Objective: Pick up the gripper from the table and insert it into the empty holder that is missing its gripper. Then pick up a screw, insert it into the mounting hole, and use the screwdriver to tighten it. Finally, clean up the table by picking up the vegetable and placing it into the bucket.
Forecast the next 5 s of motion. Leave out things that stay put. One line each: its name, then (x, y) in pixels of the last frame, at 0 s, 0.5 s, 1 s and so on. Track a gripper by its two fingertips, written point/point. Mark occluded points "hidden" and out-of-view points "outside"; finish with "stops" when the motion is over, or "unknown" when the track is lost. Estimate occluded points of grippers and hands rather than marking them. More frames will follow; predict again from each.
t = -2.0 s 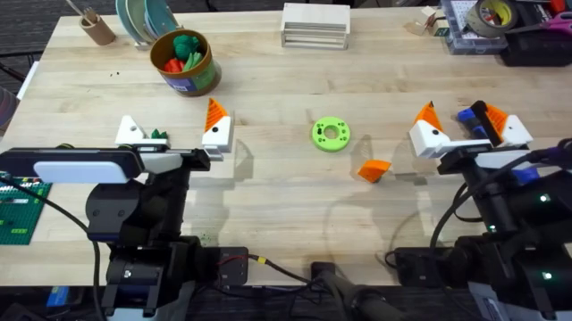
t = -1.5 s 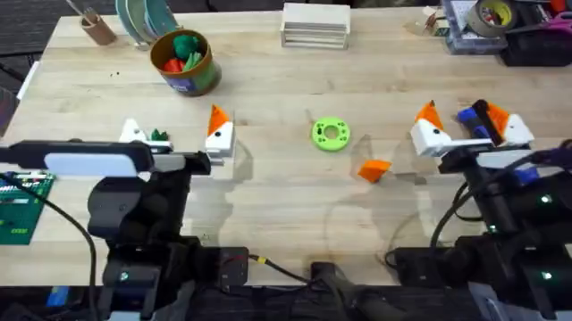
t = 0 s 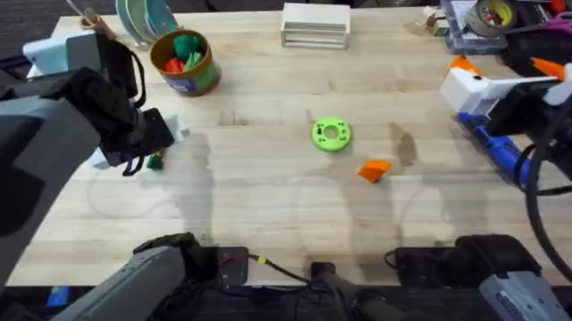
left gripper: (112, 164)/(187, 132) (118, 150)/(178, 124) (106, 126)/(189, 100) (117, 101)/(208, 84) (118, 74)/(220, 65) (120, 55)/(230, 61) (165, 59)/(269, 89) (172, 82)/(271, 111) (189, 98)/(274, 123) (197, 106)/(275, 130) (197, 106)/(275, 130)
right gripper: (462, 55)/(531, 58) (462, 55)/(531, 58) (462, 56)/(530, 58) (461, 57)/(529, 60) (454, 70)/(518, 73) (431, 115)/(484, 116) (403, 178)/(445, 176) (400, 181)/(442, 179) stops

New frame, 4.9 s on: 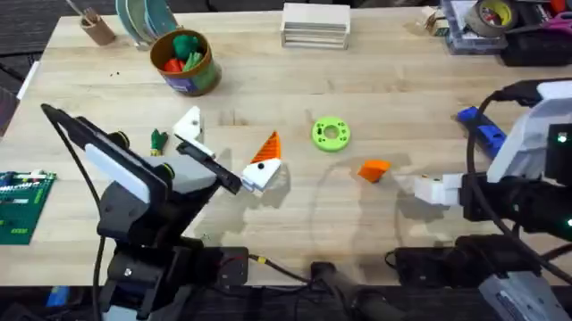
left gripper: (197, 106)/(275, 130) (197, 106)/(275, 130) (197, 106)/(275, 130) (202, 107)/(280, 134) (229, 117)/(297, 162) (248, 128)/(307, 183) stops
right gripper: (399, 181)/(442, 179) (399, 181)/(442, 179) (421, 139)/(466, 137) (435, 108)/(486, 108) (438, 96)/(489, 100) (420, 119)/(469, 112) (369, 187)/(407, 151) (361, 191)/(393, 156) (364, 186)/(390, 158) (366, 180)/(386, 159) (370, 175)/(383, 161)

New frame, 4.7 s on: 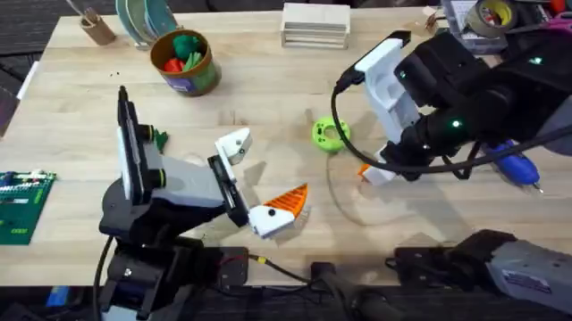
orange gripper finger: (374, 170) (374, 169) (371, 160) (356, 131) (327, 92) (299, 86) (287, 117) (285, 142) (269, 147) (262, 146) (256, 141)
right gripper: (367, 178)/(384, 160) (372, 173)/(382, 162) (373, 161)/(380, 155) (361, 131)/(366, 128) (334, 89)/(337, 94) (308, 83)/(311, 92) (298, 115)/(301, 123) (296, 136)/(299, 144) (282, 138)/(285, 146) (273, 136)/(277, 144) (266, 130)/(270, 139)

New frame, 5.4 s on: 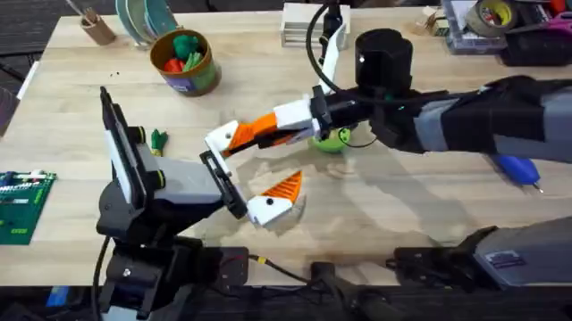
orange gripper finger: (242, 139) (234, 138) (228, 136) (228, 136) (235, 140) (254, 148) stops
left gripper: (236, 120)/(300, 170) (230, 118)/(297, 164) (226, 117)/(294, 160) (226, 117)/(294, 159) (241, 124)/(297, 168) (279, 143)/(308, 190) (287, 146)/(310, 194) stops
right gripper: (249, 128)/(254, 136) (240, 124)/(244, 133) (232, 120)/(237, 130) (231, 120)/(236, 130) (235, 118)/(241, 130) (245, 116)/(255, 128) (281, 79)/(287, 99) (329, 21)/(336, 45) outside outside outside

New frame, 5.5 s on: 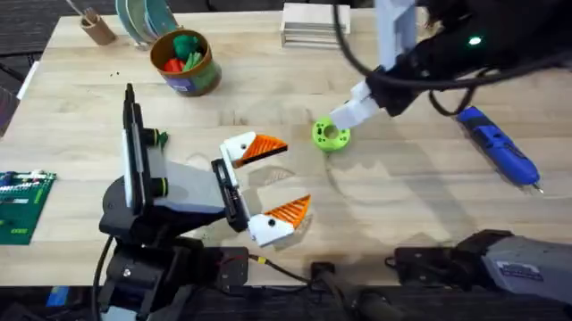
right gripper: (326, 135)/(347, 118) (310, 148)/(331, 128) (312, 141)/(328, 126) (312, 139)/(327, 125) (313, 139)/(327, 126) (313, 137)/(325, 126) (314, 136)/(324, 127) (315, 136)/(324, 127) (316, 134)/(323, 128) (317, 133)/(322, 128) (318, 129)/(323, 125)

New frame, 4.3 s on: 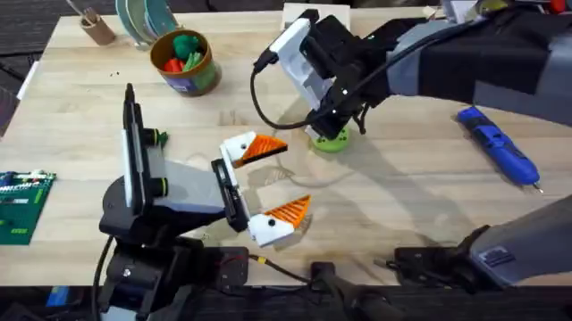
small black screw: hidden hidden (322, 121) (324, 99) (313, 85) hidden hidden hidden (244, 144) stops
right gripper: (317, 133)/(322, 128) (317, 133)/(322, 128) (320, 122)/(324, 119) (323, 98)/(327, 94) (312, 84)/(317, 81) (279, 101)/(284, 97) (252, 120)/(257, 117) (245, 129)/(251, 125) (241, 142)/(247, 138) stops

